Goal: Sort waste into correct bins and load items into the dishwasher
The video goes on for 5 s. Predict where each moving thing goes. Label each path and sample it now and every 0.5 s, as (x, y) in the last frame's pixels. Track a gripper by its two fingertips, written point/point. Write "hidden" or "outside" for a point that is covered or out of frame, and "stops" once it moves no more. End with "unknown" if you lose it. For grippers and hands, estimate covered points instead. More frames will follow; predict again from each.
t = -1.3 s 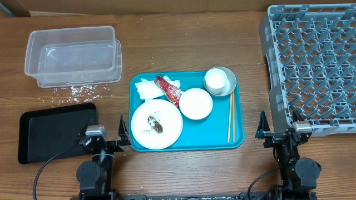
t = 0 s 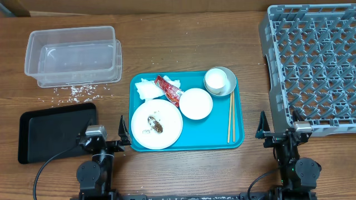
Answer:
robot's left gripper: (93, 119)/(122, 116) (93, 119)/(122, 116) (106, 117)/(131, 117) (148, 127)/(153, 139) (146, 129)/(156, 138) (142, 116)/(158, 115) (149, 138)/(179, 141) (164, 134)/(184, 136) (174, 135)/(191, 137) (174, 132)/(187, 133) (175, 130)/(183, 131)

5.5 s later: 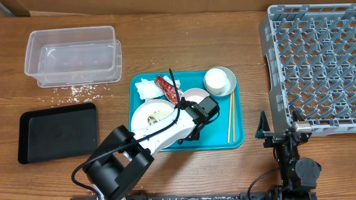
large white plate: (157, 124) (154, 127) (152, 127) (141, 122) (111, 119) (83, 118) (87, 119) (81, 117) (70, 110) (61, 106) (85, 103)
brown food scrap: (155, 124) (152, 127) (146, 127) (132, 123) hidden hidden (84, 132) (74, 134) (68, 137) stops
white rice: (158, 121) (155, 123) (151, 122) (139, 118) (114, 118) (90, 119) (83, 124) (78, 127) (75, 130) stops
crumpled white napkin: (159, 88) (156, 90) (151, 93) stops
crumpled white napkin: (148, 91) (146, 93) (141, 97) stops
red wrapper: (169, 91) (167, 92) (162, 96) stops
white cup: (216, 80) (214, 81) (209, 81) stops
grey bowl: (220, 82) (219, 82) (213, 83) stops
robot's left gripper: (177, 132)/(182, 132) (177, 134)/(177, 134) (176, 129)/(176, 129) (167, 125)/(167, 125) (137, 109)/(138, 109) (107, 101)/(107, 101) (98, 99)/(99, 99) (78, 97)/(78, 97) (60, 92)/(60, 92) (49, 92)/(49, 92) (81, 87)/(81, 87)

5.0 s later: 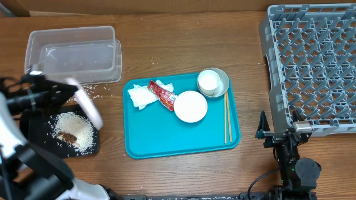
large white plate: (85, 103) (118, 116) (146, 127) (149, 128) stops
crumpled white napkin: (151, 93) hidden hidden (151, 93) (149, 93) hidden (149, 93) (149, 93) (150, 93) (149, 92) (143, 86)
robot's left gripper: (81, 87)/(81, 87) (151, 112)/(151, 111) (173, 121)/(173, 121) (172, 124)/(172, 124) (162, 131)/(178, 130) (151, 104)/(179, 101) (137, 98)/(159, 92) (126, 100)/(144, 93) (132, 102)/(145, 97) (141, 102)/(141, 102) (139, 86)/(139, 86)

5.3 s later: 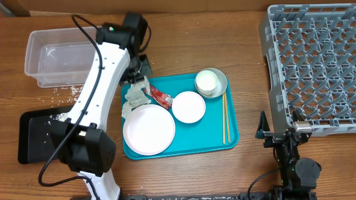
crumpled white napkin: (138, 81) (117, 39) (86, 52) (88, 54) stops
crumpled white napkin: (135, 101) (135, 101) (135, 101) (135, 101) (135, 101) (135, 101) (135, 102) (133, 101) (124, 82) (97, 56) (81, 55)
robot's left gripper: (137, 80)/(137, 80) (109, 40)/(109, 40) (61, 43)/(79, 28) (86, 61)/(101, 51) (111, 80)/(129, 73) (127, 99)/(144, 93) (130, 106)/(144, 99) (135, 107)/(135, 107) (130, 78)/(131, 78) (90, 42)/(90, 41) (75, 53)/(97, 35)

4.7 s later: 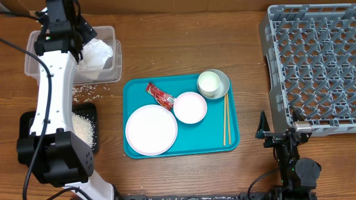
red wrapper: (161, 96) (161, 96) (161, 96) (161, 96) (158, 84) (145, 65) (120, 61) (96, 57) (91, 56) stops
robot's left gripper: (61, 48)/(83, 30) (116, 59)/(137, 46) (146, 82)/(166, 76) (149, 98)/(163, 92) (156, 95)/(156, 95) (124, 34)/(124, 34) (51, 38)/(69, 22) (47, 59)/(69, 37) (21, 80)/(36, 53) stops
robot's right gripper: (263, 112)/(293, 111) (263, 112)/(293, 111) (263, 112)/(293, 111) (263, 112)/(293, 111) (263, 112)/(293, 111) (263, 112)/(293, 111) (263, 112)/(293, 111) (263, 112)/(293, 111) (263, 112)/(293, 111) (263, 112)/(293, 111) (251, 116)/(277, 109)

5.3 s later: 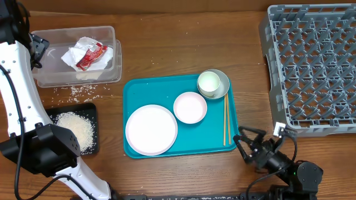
small white bowl: (190, 108) (190, 108) (190, 108) (190, 108) (190, 108) (190, 108) (190, 108) (190, 108) (196, 102) (226, 74) (255, 46)
robot's right gripper: (234, 136)/(239, 127) (257, 135)/(251, 121) (278, 104)/(293, 98) (276, 79)/(301, 87) (225, 90)/(256, 94) (172, 96)/(202, 97) (166, 97)/(187, 100) (170, 104)/(181, 107) (172, 108)/(180, 109) (176, 107)/(176, 107) (186, 74)/(186, 74)

